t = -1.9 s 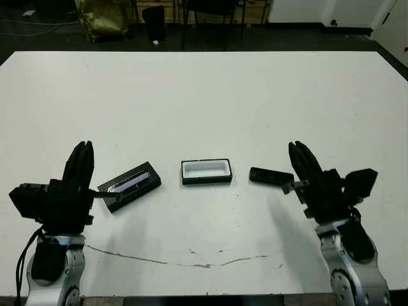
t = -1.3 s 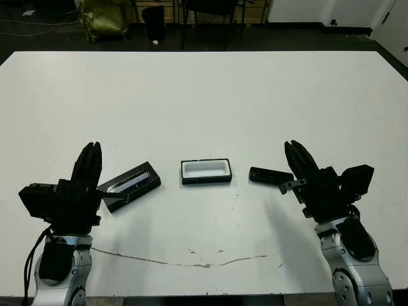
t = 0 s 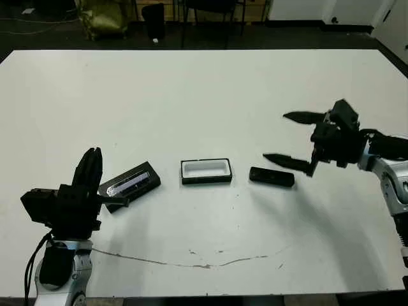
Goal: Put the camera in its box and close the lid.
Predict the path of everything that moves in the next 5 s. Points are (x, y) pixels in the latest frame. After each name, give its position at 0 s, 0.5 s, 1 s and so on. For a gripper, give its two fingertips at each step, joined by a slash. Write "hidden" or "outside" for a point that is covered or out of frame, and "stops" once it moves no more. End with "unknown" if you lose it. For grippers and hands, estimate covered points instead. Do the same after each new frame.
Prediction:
small black camera: (272, 177) (272, 177) (272, 177) (272, 177) (272, 177) (272, 177) (272, 175) (271, 173) (262, 147) (228, 126) (213, 147)
left gripper: (93, 148)/(99, 147) (93, 150)/(99, 149) (94, 151)/(99, 150) (94, 151)/(99, 150) (94, 152)/(100, 152) (94, 153)/(100, 152) (94, 153)/(99, 152) (94, 154)/(99, 153) (95, 155)/(101, 154) stops
right gripper: (263, 155)/(283, 115) (268, 164)/(280, 128) (273, 170)/(286, 136) (273, 171)/(282, 139) (268, 182)/(278, 150) (266, 184)/(275, 158) (266, 181)/(270, 169) (266, 180)/(269, 167) (257, 155)/(261, 140) (225, 136)/(227, 119) (212, 157)/(212, 139)

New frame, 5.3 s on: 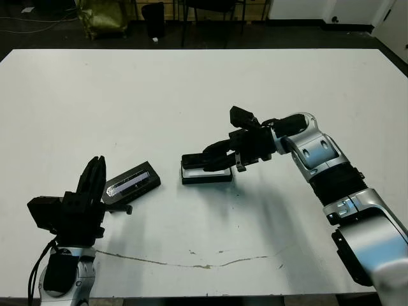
small black camera: (203, 160) (206, 159) (207, 161) (210, 165) (209, 166) (206, 167) stops
right gripper: (203, 170)/(203, 152) (205, 169)/(204, 151) (207, 170)/(206, 153) (210, 173)/(208, 157) (209, 175)/(207, 158) (206, 175)/(204, 159) (203, 176)/(201, 159) (202, 184)/(199, 157) (202, 191)/(196, 149) (214, 164)/(217, 124) (254, 150)/(282, 123)

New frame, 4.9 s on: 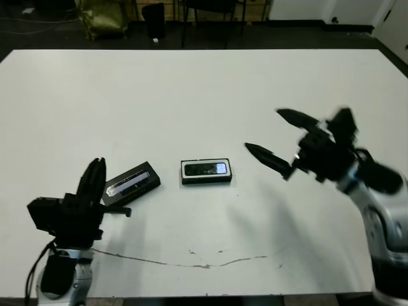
black box lid: (129, 187) (129, 187) (129, 187) (129, 187) (129, 187) (129, 187) (129, 187) (129, 187) (130, 190) (129, 178) (151, 158)
left gripper: (98, 158)/(103, 157) (87, 150)/(93, 150) (105, 151)/(116, 158) (116, 148)/(133, 179) (120, 155)/(139, 193) (120, 164)/(139, 198) (115, 169)/(135, 202) (118, 171)/(136, 203) (122, 177)/(135, 205) (120, 168)/(130, 193) (140, 146)/(150, 174)
right gripper: (244, 143)/(276, 110) (281, 167)/(299, 159) (290, 168)/(299, 165) (292, 170)/(300, 168) (292, 172)/(299, 170) stops

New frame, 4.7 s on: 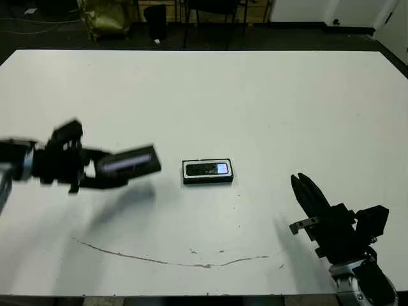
black box lid: (127, 165) (172, 152) (200, 150) (203, 159) (205, 159) (206, 159) (208, 158) (210, 155) (210, 151) (211, 147) (215, 155)
left gripper: (117, 155)/(128, 181) (160, 139)/(169, 168) (189, 135)/(196, 164) (195, 145)/(199, 170) (197, 145)/(201, 171) (199, 145)/(203, 170) (201, 144)/(204, 169) (202, 141)/(206, 166) (202, 136)/(207, 162) (202, 131)/(208, 157) (207, 140)/(212, 165)
right gripper: (292, 175)/(299, 173) (290, 175)/(297, 173) (288, 176)/(295, 174) (286, 177)/(293, 175) (284, 179)/(291, 177) (283, 181)/(290, 179) (282, 182)/(289, 180) (281, 183)/(288, 181) stops

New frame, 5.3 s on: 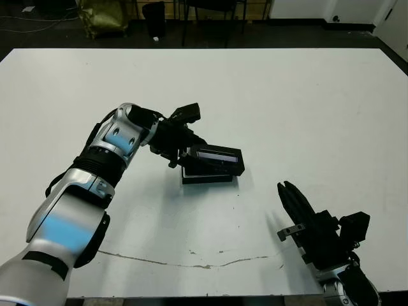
black box lid: (215, 160) (214, 165) (211, 166) (207, 167) stops
left gripper: (208, 145)/(213, 170) (207, 150)/(210, 175) (204, 152)/(206, 177) (199, 154)/(203, 180) (196, 156)/(201, 183) (195, 156)/(201, 184) (196, 156)/(203, 186) (195, 151)/(202, 188) (184, 153)/(190, 190) (150, 150)/(158, 186) (139, 133)/(154, 155)

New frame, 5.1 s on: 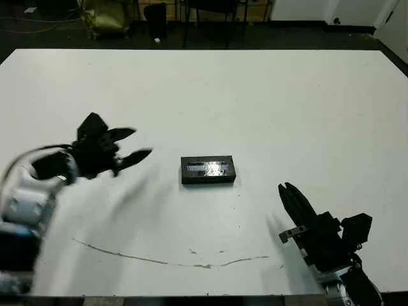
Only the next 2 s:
left gripper: (136, 130)/(153, 149) (192, 129)/(199, 132) (209, 147)/(215, 148) (207, 159)/(213, 160) (198, 157)/(204, 158)

